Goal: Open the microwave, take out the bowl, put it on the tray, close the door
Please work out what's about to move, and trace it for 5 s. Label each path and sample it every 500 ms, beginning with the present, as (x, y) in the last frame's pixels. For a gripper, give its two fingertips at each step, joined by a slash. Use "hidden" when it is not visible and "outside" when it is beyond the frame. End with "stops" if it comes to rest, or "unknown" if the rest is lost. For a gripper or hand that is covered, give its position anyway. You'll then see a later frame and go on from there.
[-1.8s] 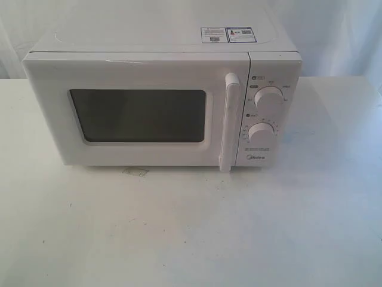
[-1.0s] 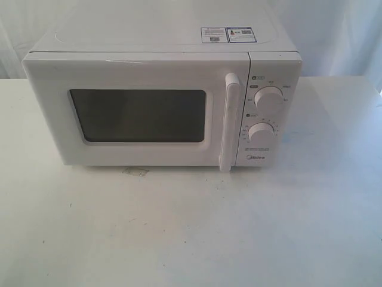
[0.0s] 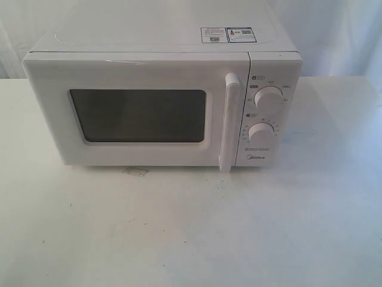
robot's right gripper: outside outside outside outside (296, 162)/(296, 162) (272, 158)/(272, 158) (248, 127)/(259, 119) (223, 124)/(249, 103) (218, 117)/(231, 106) (216, 114)/(224, 108) (211, 123)/(216, 117)

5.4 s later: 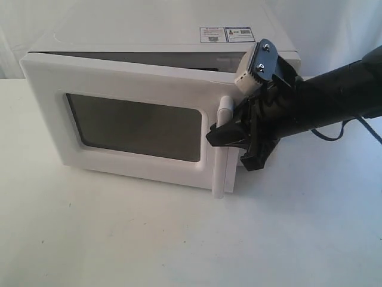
white microwave door: (136, 122) (137, 120) (134, 129) (126, 148) (103, 159) (53, 178) (37, 178) stops
robot's right gripper: (205, 144)/(208, 138) (201, 149)/(212, 132) (216, 187)/(230, 168) (233, 150)/(233, 150) (186, 184)/(186, 184) (170, 144)/(170, 144) (141, 145)/(141, 144) (156, 129)/(156, 129) (123, 142)/(124, 110) (133, 127)/(138, 97) (136, 134)/(139, 109)

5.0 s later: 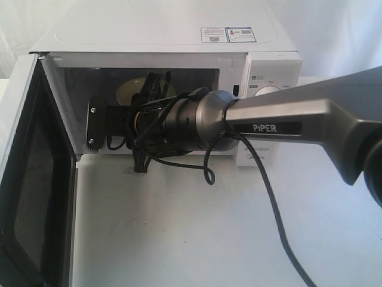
cream bowl: (146, 99) (146, 99) (146, 99) (146, 99) (146, 99) (146, 99) (148, 92) (141, 100) hidden hidden (312, 229)
robot's right gripper: (136, 134)/(139, 109) (145, 129)/(147, 103) (134, 132)/(135, 106) (137, 126)/(138, 101) (137, 125)/(139, 100) (141, 124)/(143, 100) (142, 114)/(142, 112) (123, 127)/(124, 125) (144, 173)/(146, 171) (216, 247)/(218, 244) (286, 264)/(288, 262)

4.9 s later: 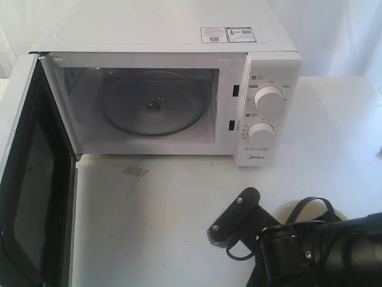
cream bowl: (311, 231) (318, 221) (315, 212) (320, 211) (324, 214) (323, 215) (326, 215) stops
robot's right gripper: (280, 263)/(282, 261) (288, 249)/(291, 247) (284, 234)/(286, 232) (291, 233)/(295, 230) (299, 232)/(305, 227) (287, 240)/(306, 226) (300, 240)/(321, 225) (262, 208)/(287, 198) (276, 156)/(276, 156) outside outside

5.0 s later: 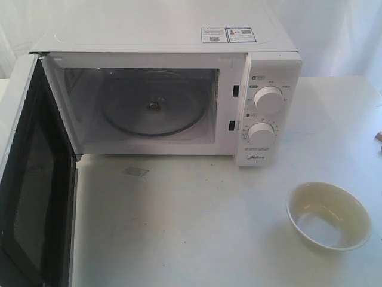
robot's right gripper: outside outside outside outside outside outside (366, 60)/(366, 60) (376, 84)/(376, 84) outside outside outside

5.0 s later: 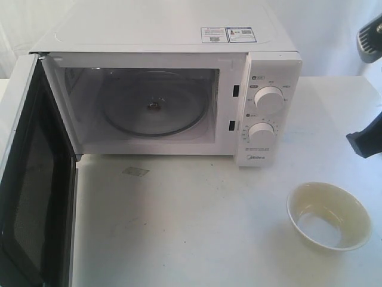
white microwave door: (36, 177) (36, 177) (115, 160) (137, 127) (132, 139) (125, 149) (130, 135) (137, 119) (138, 114) (138, 111) (138, 109)
robot's left gripper: outside outside (16, 21)/(16, 21) outside (20, 86)/(22, 86) (72, 94)/(74, 95) (83, 67)/(85, 68) (87, 69)/(88, 69) (76, 81)/(78, 82) (18, 62)/(20, 63) outside
robot's right gripper: outside outside outside (357, 82)/(357, 82) (380, 86)/(380, 86) outside (353, 67)/(353, 67) (229, 109)/(229, 109) (190, 88)/(190, 88) (202, 74)/(202, 74) (216, 68)/(216, 68)

